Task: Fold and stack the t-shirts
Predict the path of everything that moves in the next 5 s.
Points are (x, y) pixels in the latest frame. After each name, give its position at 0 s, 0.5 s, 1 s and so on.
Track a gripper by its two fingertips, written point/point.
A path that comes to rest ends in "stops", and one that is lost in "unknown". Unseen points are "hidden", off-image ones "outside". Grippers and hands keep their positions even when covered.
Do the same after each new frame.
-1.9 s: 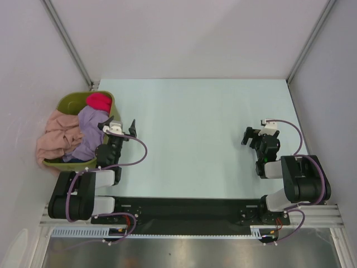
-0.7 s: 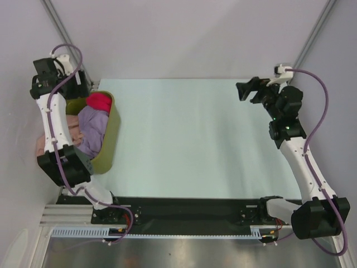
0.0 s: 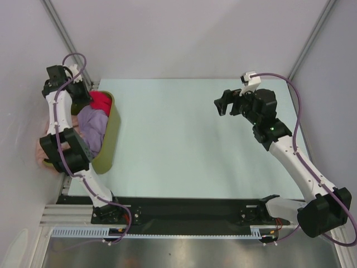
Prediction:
red t-shirt: (99, 102) (89, 93) (142, 121) (159, 133) (155, 142) (155, 142) (158, 138) (195, 132) (208, 131) (208, 131) (212, 130)
lavender t-shirt: (88, 134) (76, 135) (70, 144) stops
robot's left gripper: (93, 101)/(93, 101) (56, 28)/(56, 28) (193, 98)/(193, 98) (231, 122)/(234, 131) (187, 103)/(194, 112) (112, 108)/(129, 115) (115, 114)/(131, 120) (128, 115)/(141, 124) (153, 140)/(159, 153) (165, 139)/(165, 139) (149, 110)/(149, 110)
robot's right gripper: (215, 101)/(232, 96) (203, 97)/(220, 91) (233, 87)/(250, 90) (246, 110)/(262, 117) (228, 127)/(243, 131) (186, 137)/(194, 135) (197, 139)/(197, 139) (246, 114)/(246, 114) (248, 124)/(248, 124) (248, 128)/(248, 128) (255, 113)/(255, 113)

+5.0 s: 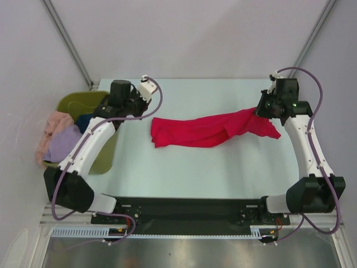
red t-shirt: (212, 130) (215, 134) (214, 134) (206, 130) (190, 125) (189, 136) (189, 138) (189, 138) (195, 128) (207, 100) (199, 72)
robot's left gripper: (148, 109)/(148, 109) (168, 127)/(179, 139) (169, 136)/(171, 138) (154, 107)/(154, 107) (129, 77)/(129, 77) (147, 92)/(160, 98) (155, 143)/(161, 157) (150, 165)/(152, 179) (142, 144)/(142, 144) (107, 65)/(107, 65) (121, 31)/(121, 31)
robot's right gripper: (255, 113)/(255, 113) (249, 118)/(249, 118) (249, 120)/(249, 120) (256, 112)/(256, 112) (254, 115)/(254, 115) (244, 123)/(248, 125) (252, 133)/(254, 134) (253, 134)/(253, 134) (266, 121)/(266, 121) (293, 70)/(293, 70) (276, 22)/(276, 22)

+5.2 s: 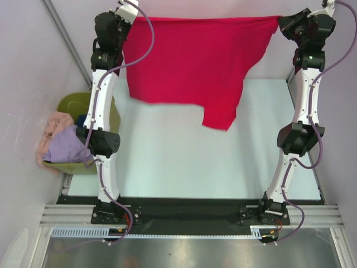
red t-shirt: (196, 63) (212, 65) (200, 114) (198, 129) (198, 129) (198, 129) (199, 128) (198, 125) (197, 121) stops
robot's left gripper: (118, 19)/(118, 19) (127, 49)/(127, 49) (135, 143)/(135, 143) (132, 160)/(132, 160) (133, 157)/(133, 157) (134, 155)/(134, 155) (134, 152)/(134, 152) (136, 142)/(136, 142) (135, 139)/(135, 139) (130, 138)/(136, 143) (129, 124)/(136, 129)
robot's right gripper: (281, 18)/(281, 18) (286, 54)/(286, 54) (262, 151)/(262, 151) (257, 166)/(261, 173) (264, 145)/(269, 151) (250, 156)/(258, 159) (257, 159)/(257, 159) (257, 127)/(257, 127) (242, 106)/(242, 106) (240, 107)/(244, 107) (270, 130)/(278, 134)

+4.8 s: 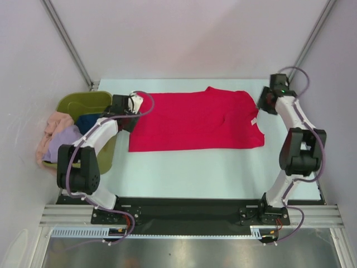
red t-shirt: (196, 120) (196, 120) (197, 121) (203, 136) (203, 142) stops
robot's left gripper: (121, 122)/(131, 127) (133, 141)/(140, 150) (138, 147)/(138, 147) (139, 159)/(139, 159) (134, 154)/(142, 166) (131, 152)/(137, 157) (134, 156)/(136, 158) (136, 158)/(136, 158) (136, 155)/(136, 155) (135, 155)/(135, 155) (132, 135)/(140, 141)
robot's right gripper: (260, 109)/(269, 112) (261, 141)/(268, 146) (262, 145)/(262, 145) (274, 165)/(274, 165) (273, 141)/(280, 148) (229, 144)/(233, 144) (230, 143)/(232, 143) (233, 143)/(233, 143) (230, 135)/(230, 135) (221, 134)/(225, 134) (239, 107)/(247, 110)

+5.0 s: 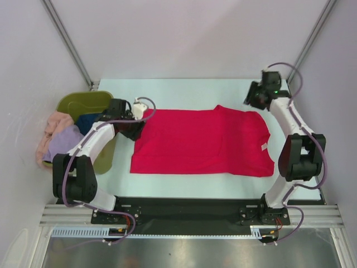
red t-shirt: (202, 142) (202, 142) (202, 142) (202, 142) (202, 147) (202, 152) (202, 154) (202, 154) (202, 154) (202, 153) (200, 145)
robot's left gripper: (132, 132)/(140, 137) (136, 109)/(146, 112) (138, 108)/(147, 110) (146, 112)/(147, 112) (144, 112)/(144, 112) (139, 141)/(139, 141) (131, 143)/(135, 147) (133, 131)/(138, 137) (138, 144)/(140, 146) (137, 141)/(137, 141) (134, 114)/(134, 114)
robot's right gripper: (243, 103)/(251, 106) (245, 105)/(252, 106) (244, 109)/(251, 110) (247, 113)/(247, 113) (251, 114)/(251, 114) (253, 143)/(253, 143) (255, 150)/(259, 151) (239, 128)/(246, 130) (237, 136)/(237, 136) (241, 132)/(241, 132) (246, 120)/(246, 120)

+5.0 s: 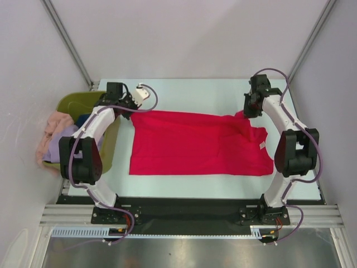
red t-shirt: (200, 145) (201, 155) (201, 155) (201, 155) (201, 155) (202, 152) stops
robot's left gripper: (134, 112)/(134, 112) (133, 145)/(133, 145) (130, 148)/(133, 155) (138, 132)/(143, 140) (133, 125)/(143, 130) (139, 131)/(142, 132) (135, 123)/(143, 128) (162, 123)/(170, 130) (157, 134)/(164, 141) (153, 136)/(160, 143) (153, 136)/(160, 143)
robot's right gripper: (246, 117)/(246, 117) (245, 151)/(245, 151) (243, 156)/(249, 158) (252, 146)/(256, 148) (261, 140)/(262, 140) (261, 127)/(262, 128) (268, 127)/(276, 131) (251, 149)/(258, 155) (255, 150)/(255, 150) (265, 162)/(265, 162) (266, 151)/(270, 155)

